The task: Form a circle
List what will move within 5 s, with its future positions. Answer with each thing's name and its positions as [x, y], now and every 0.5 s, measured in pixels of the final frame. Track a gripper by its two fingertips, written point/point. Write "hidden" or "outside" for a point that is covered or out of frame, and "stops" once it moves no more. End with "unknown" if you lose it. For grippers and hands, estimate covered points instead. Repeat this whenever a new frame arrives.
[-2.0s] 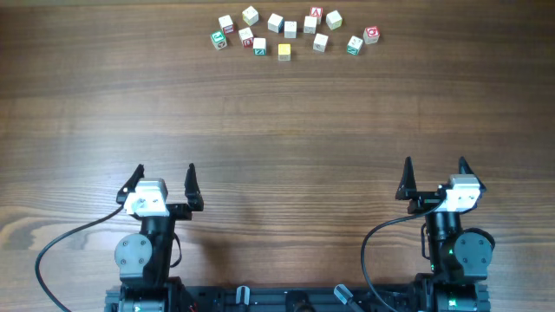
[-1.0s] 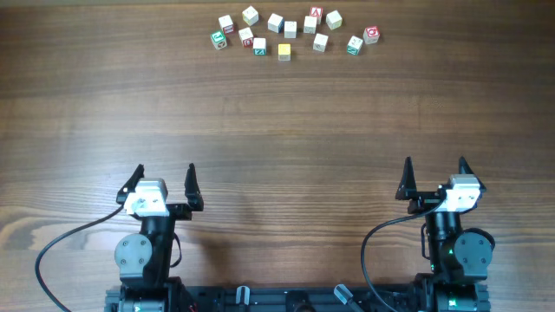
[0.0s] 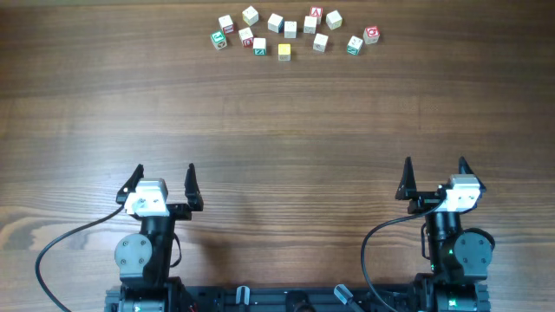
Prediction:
robot's left gripper: [142, 164]/[190, 164] [145, 160]/[188, 157] [147, 160]/[189, 157] [153, 160]/[194, 159] [127, 85]/[173, 74] [147, 58]/[188, 45] [206, 6]/outside [228, 22]/[260, 10] [242, 42]/[272, 32] [246, 28]/[255, 25] [227, 35]/[238, 31]

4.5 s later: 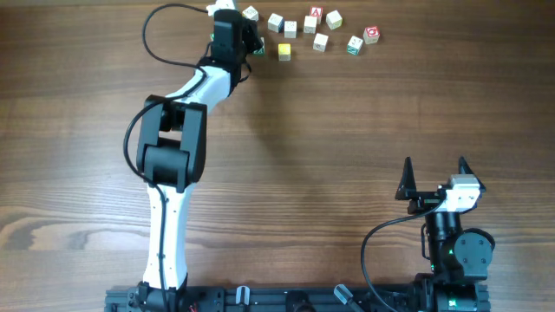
robot's left gripper: [246, 28]/[255, 25] [227, 35]/[238, 31] [260, 92]/[270, 89] [251, 113]/[263, 108] [261, 115]/[277, 109] [264, 113]/[273, 109] [264, 111]/[273, 106] [263, 110]/[274, 104] [262, 111]/[276, 101] [242, 49]/[282, 33] [200, 38]/[241, 24]
robot's right gripper: [409, 158]/[458, 158] [409, 158]/[458, 158] [409, 158]/[458, 158] [409, 158]/[458, 158] [409, 158]/[458, 158] [409, 158]/[458, 158] [409, 158]/[458, 158] [409, 158]/[458, 158] [409, 158]/[458, 158] [409, 158]/[458, 158] [401, 161]/[447, 146]

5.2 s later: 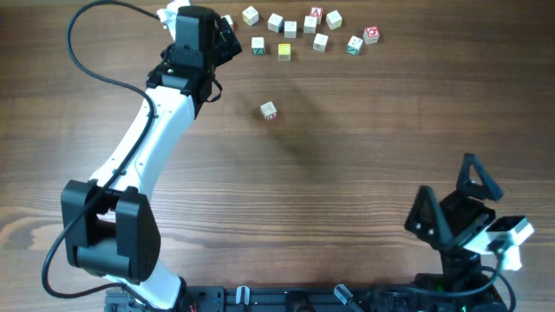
plain-looking white block: [320, 42] [320, 42] [320, 42] hidden hidden hidden hidden hidden hidden [294, 116] [294, 116]
robot's left gripper: [188, 49]/[226, 30] [190, 51]/[227, 30] [174, 50]/[209, 27] [174, 50]/[209, 27] [174, 50]/[209, 27] [174, 51]/[209, 28] [166, 51]/[202, 27] [166, 54]/[201, 29] [166, 54]/[201, 30] [189, 22]/[226, 6] [242, 31]/[278, 32]
robot's right gripper: [427, 183]/[469, 154] [423, 62]/[458, 64] outside [302, 33]/[334, 41] [312, 41]/[324, 44] [318, 68]/[327, 68] [284, 109]/[293, 106] [289, 119]/[298, 116] [282, 123]/[315, 116] [318, 34]/[357, 41] [326, 43]/[365, 53]

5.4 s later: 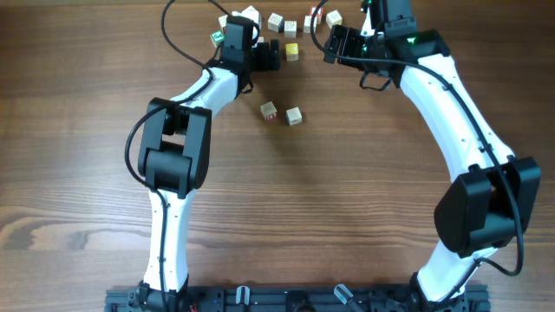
white block with green Z: [258, 46] hidden hidden hidden [254, 150] hidden hidden hidden [257, 140] stops
robot's left gripper: [246, 48]/[276, 49] [250, 49]/[261, 49] [217, 97]/[229, 97] [248, 139]/[260, 139] [249, 133]/[270, 134] [249, 146]/[261, 147] [252, 134]/[266, 135] [247, 131]/[272, 133] [208, 90]/[246, 82] [192, 93]/[227, 77] [194, 97]/[228, 82]
robot's right gripper: [326, 48]/[365, 58] [327, 54]/[366, 64] [333, 52]/[373, 63] [334, 52]/[374, 63] [335, 53]/[375, 64] [335, 63]/[374, 73] [335, 63]/[374, 73] [329, 63]/[368, 75] [314, 78]/[342, 106] [295, 93]/[320, 120] [291, 103]/[308, 126]

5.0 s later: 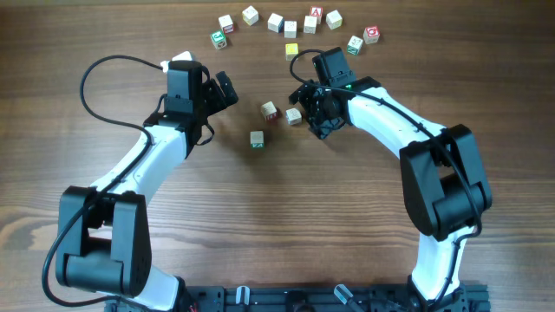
robot's right gripper: [291, 103]/[308, 126] [292, 109]/[302, 124] [291, 110]/[297, 119] [288, 110]/[294, 121] [284, 103]/[296, 125] [313, 109]/[317, 116] [306, 113]/[306, 113] [301, 111]/[301, 112] [299, 113]/[299, 113] [296, 114]/[296, 114] [304, 117]/[304, 117]

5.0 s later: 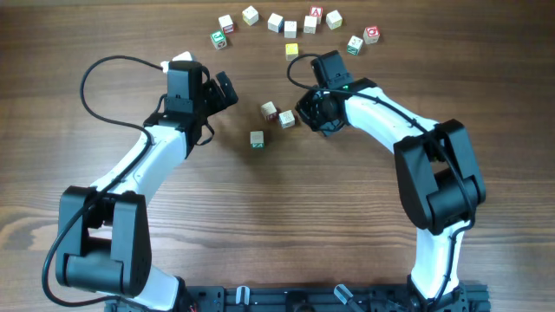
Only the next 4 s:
robot's left gripper: [194, 97]/[228, 82] [233, 79]/[237, 78] [271, 71]/[273, 71] [268, 79]/[268, 79] [270, 84]/[270, 84] [265, 97]/[265, 97] [266, 101]/[266, 101] [268, 87]/[268, 87] [270, 89]/[270, 89]
robot's right gripper: [304, 117]/[304, 117] [319, 112]/[319, 113] [319, 113]/[320, 113] [323, 116]/[323, 116] stops

